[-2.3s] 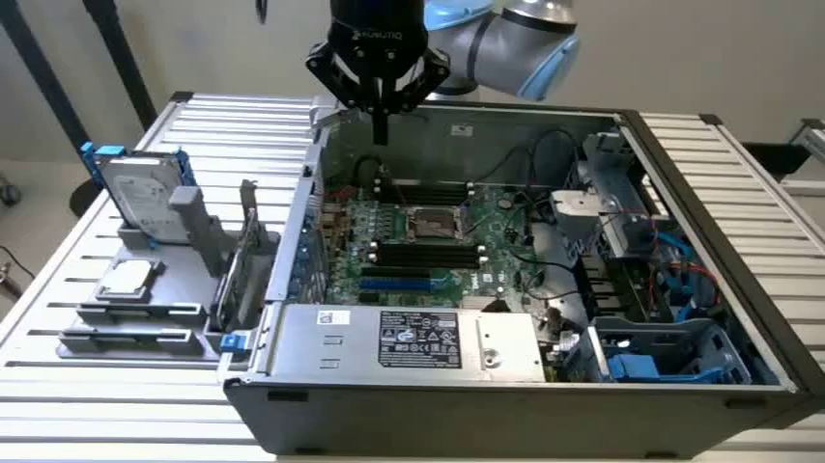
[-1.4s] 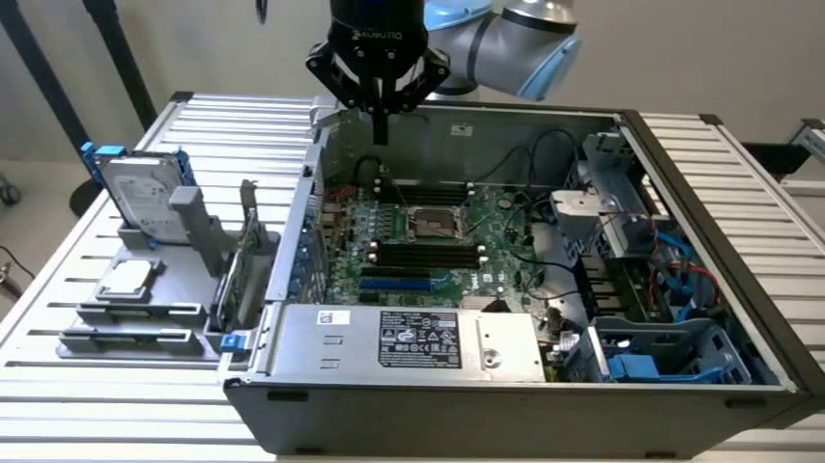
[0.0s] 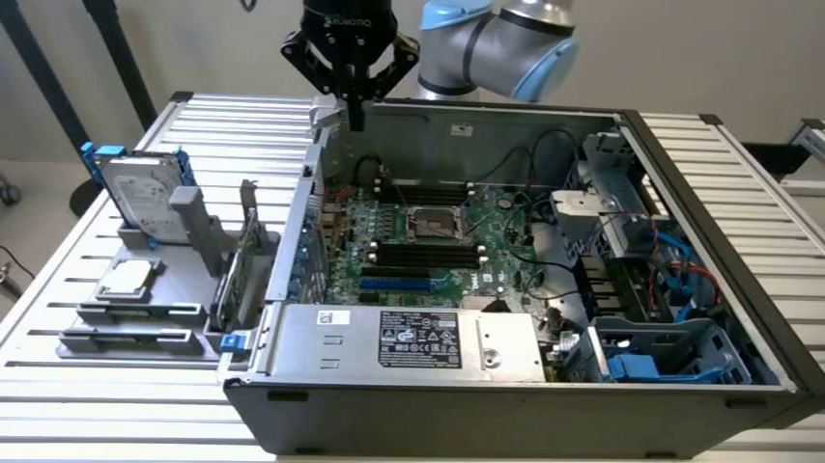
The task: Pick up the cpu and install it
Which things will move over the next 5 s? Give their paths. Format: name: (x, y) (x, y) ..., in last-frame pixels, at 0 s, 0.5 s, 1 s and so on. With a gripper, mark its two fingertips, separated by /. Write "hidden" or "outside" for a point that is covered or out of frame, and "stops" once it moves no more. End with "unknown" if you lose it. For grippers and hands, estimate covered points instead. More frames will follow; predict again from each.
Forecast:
gripper: (357, 126)/(357, 126) (337, 122)/(337, 122) (316, 121)/(316, 121) (296, 121)/(296, 121) (275, 122)/(275, 122) (255, 123)/(255, 123) (234, 123)/(234, 123) (214, 124)/(214, 124) (194, 125)/(194, 125) (174, 126)/(174, 126) (154, 126)/(154, 126)

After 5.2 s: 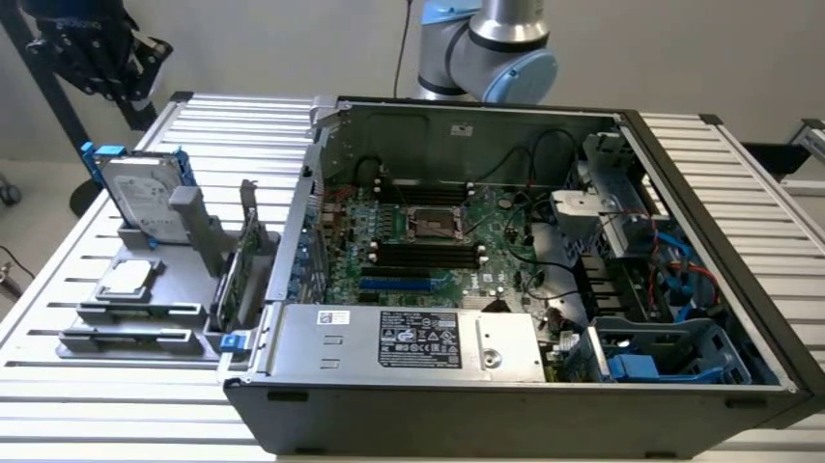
gripper: (146, 127)/(146, 127) (126, 128)/(126, 128) (107, 130)/(107, 130) (93, 131)/(93, 131) (84, 137)/(84, 137) (72, 150)/(72, 150) (67, 164)/(67, 164) (75, 171)/(75, 171) (81, 178)/(81, 178) (82, 188)/(82, 188) (82, 188)/(82, 188)

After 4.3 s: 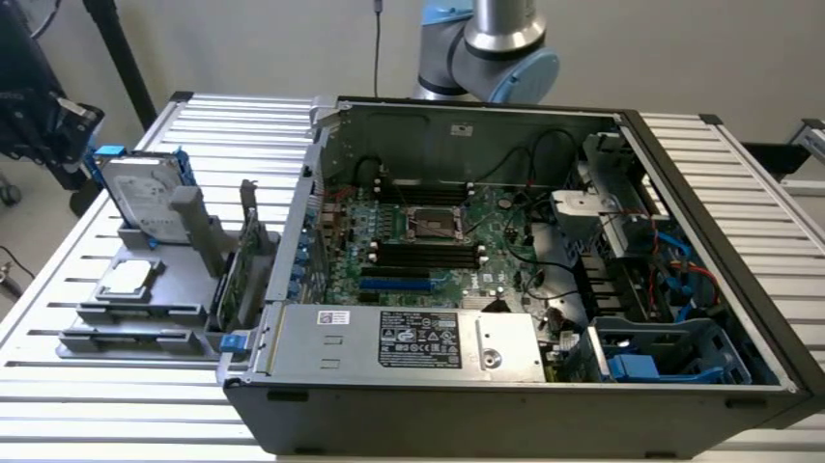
gripper: (81, 185)/(81, 185) (82, 188)/(82, 188) (82, 188)/(82, 188) (82, 188)/(81, 188) (87, 188)/(77, 188) (96, 188)/(67, 187) (105, 192)/(60, 190) (109, 197)/(62, 195) (112, 204)/(65, 202) (115, 210)/(68, 208) (117, 217)/(71, 215)

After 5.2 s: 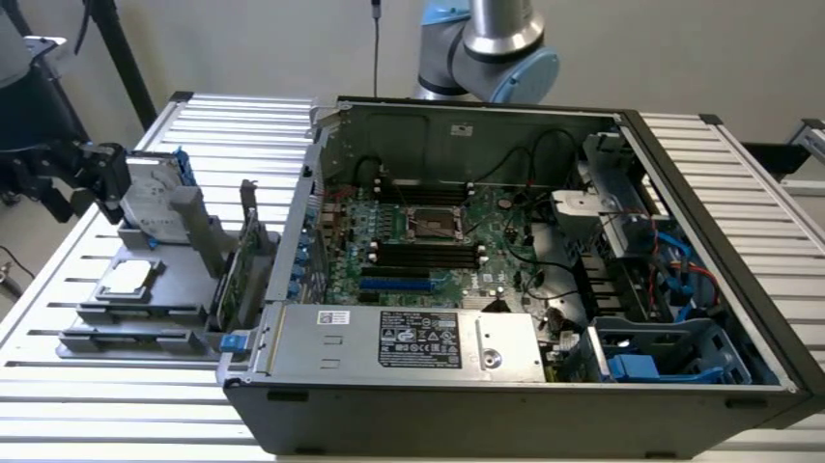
gripper: (118, 220)/(72, 218) (120, 227)/(75, 225) (121, 235)/(76, 233) (122, 245)/(77, 243) (126, 255)/(81, 254) (135, 262)/(91, 260) (139, 266)/(96, 265) (144, 269)/(101, 267) (147, 267)/(105, 266) (141, 271)/(100, 270) (144, 275)/(103, 274)

